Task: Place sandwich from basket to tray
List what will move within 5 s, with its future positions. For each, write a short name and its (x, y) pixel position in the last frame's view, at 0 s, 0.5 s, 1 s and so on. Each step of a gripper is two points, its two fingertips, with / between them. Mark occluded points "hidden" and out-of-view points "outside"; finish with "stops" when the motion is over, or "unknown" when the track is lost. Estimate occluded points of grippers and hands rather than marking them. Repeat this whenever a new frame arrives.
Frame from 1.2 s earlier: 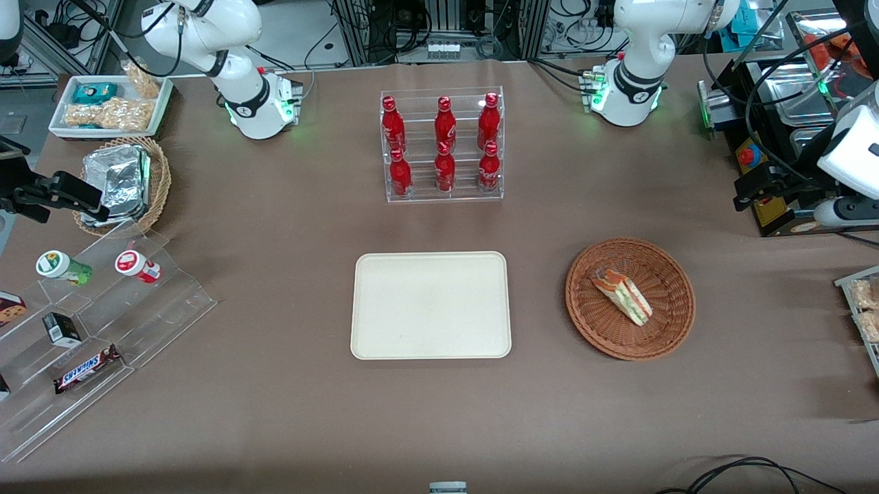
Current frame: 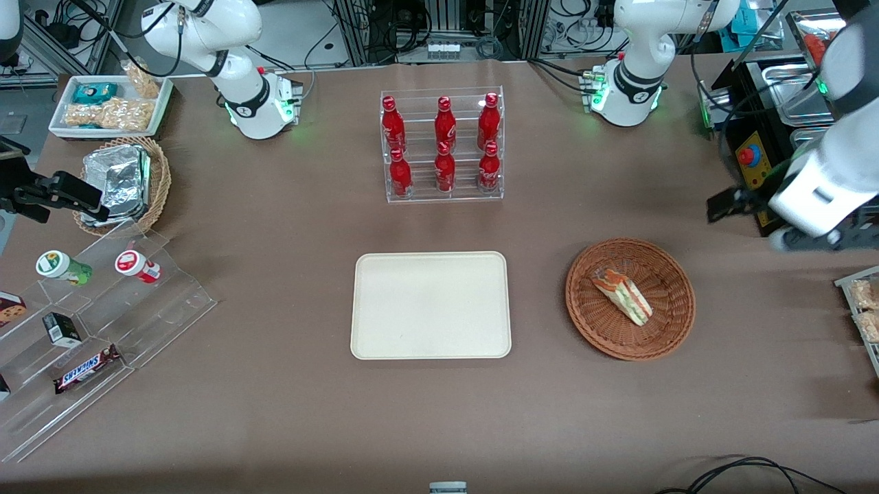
wrapped triangular sandwich: (622, 295) (622, 295) (622, 295) (622, 295) (622, 295) (593, 299) (510, 309) (444, 305) (431, 309) stops
gripper: (711, 219)/(764, 216) (657, 269)/(698, 256) (631, 292)/(649, 261) (619, 305)/(633, 274) (622, 291)/(628, 282) (598, 286)/(604, 284) (501, 300)/(507, 299) (439, 295)/(445, 295) (428, 302)/(435, 301) (417, 301)/(444, 298) (472, 258)/(517, 246)

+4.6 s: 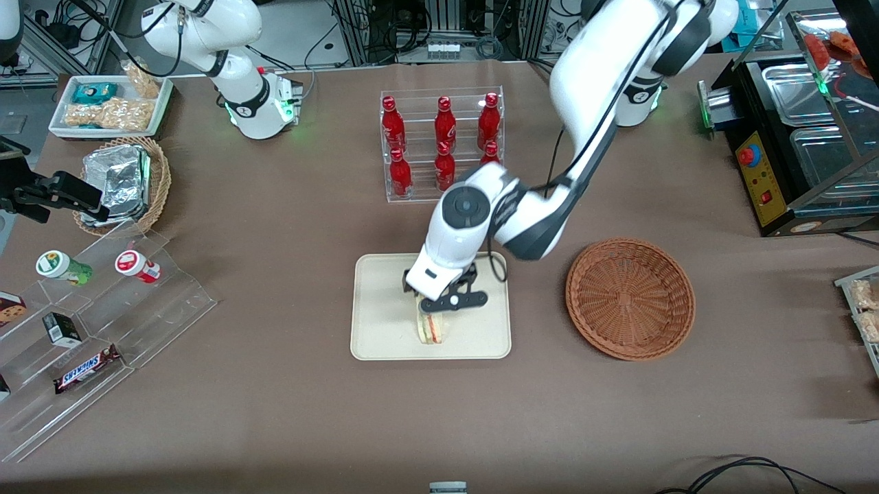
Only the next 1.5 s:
gripper: (418, 294)/(452, 289) (498, 258)/(543, 243) (586, 257)/(632, 243) (671, 220)/(723, 211)

